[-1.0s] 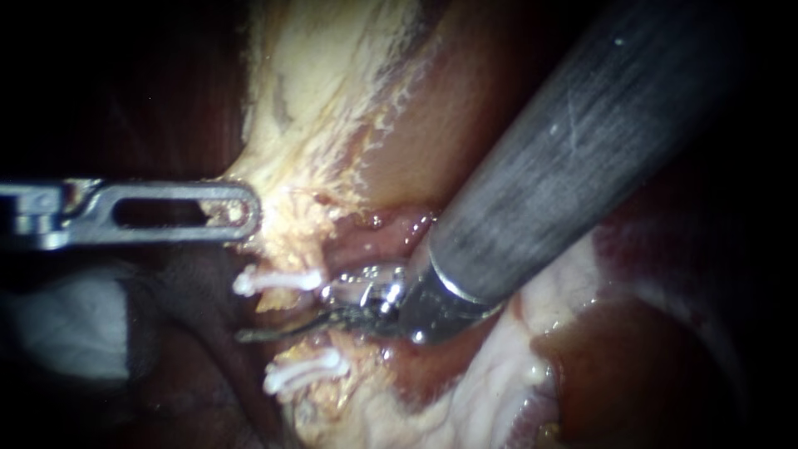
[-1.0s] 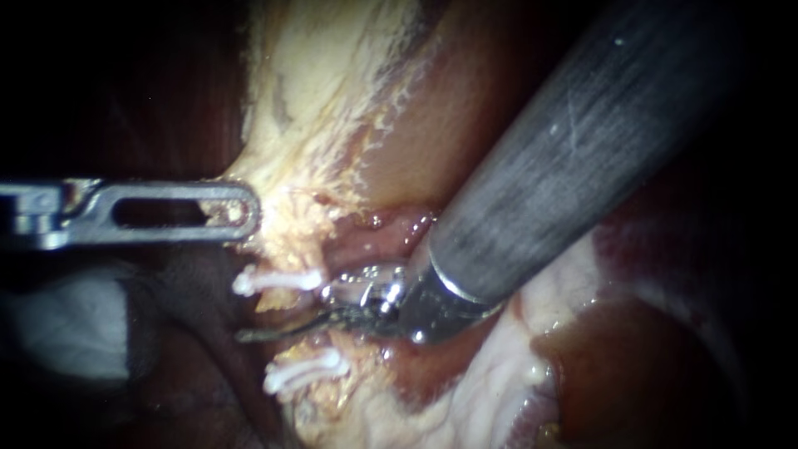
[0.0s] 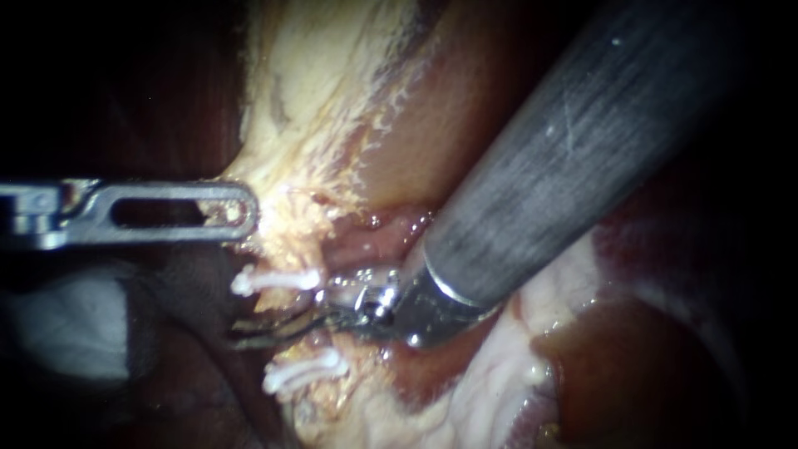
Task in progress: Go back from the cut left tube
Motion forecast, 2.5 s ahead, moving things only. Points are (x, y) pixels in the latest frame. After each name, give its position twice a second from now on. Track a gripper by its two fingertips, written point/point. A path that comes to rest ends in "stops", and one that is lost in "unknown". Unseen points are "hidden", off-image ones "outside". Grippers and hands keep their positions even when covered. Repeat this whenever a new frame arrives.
pale yellow gallbladder: (320, 115) (319, 114) (316, 112) (328, 113) (348, 117) (360, 120)
white surgical clip: (276, 281) (274, 280) (272, 278) (289, 278) (319, 280) (337, 281)
white double surgical clip: (305, 370) (305, 370) (304, 370) (310, 370) (321, 370) (328, 370)
left forceps gripper: (258, 210)/(252, 217) (256, 209)/(250, 216) (254, 206)/(248, 213) (276, 206)/(270, 214) (314, 209)/(308, 217) (337, 211)/(330, 220)
right scissors gripper: (231, 327)/(231, 345) (252, 329)/(256, 378) (312, 330)/(330, 399) (390, 303)/(413, 382) (466, 257)/(485, 343) (511, 229)/(529, 319)

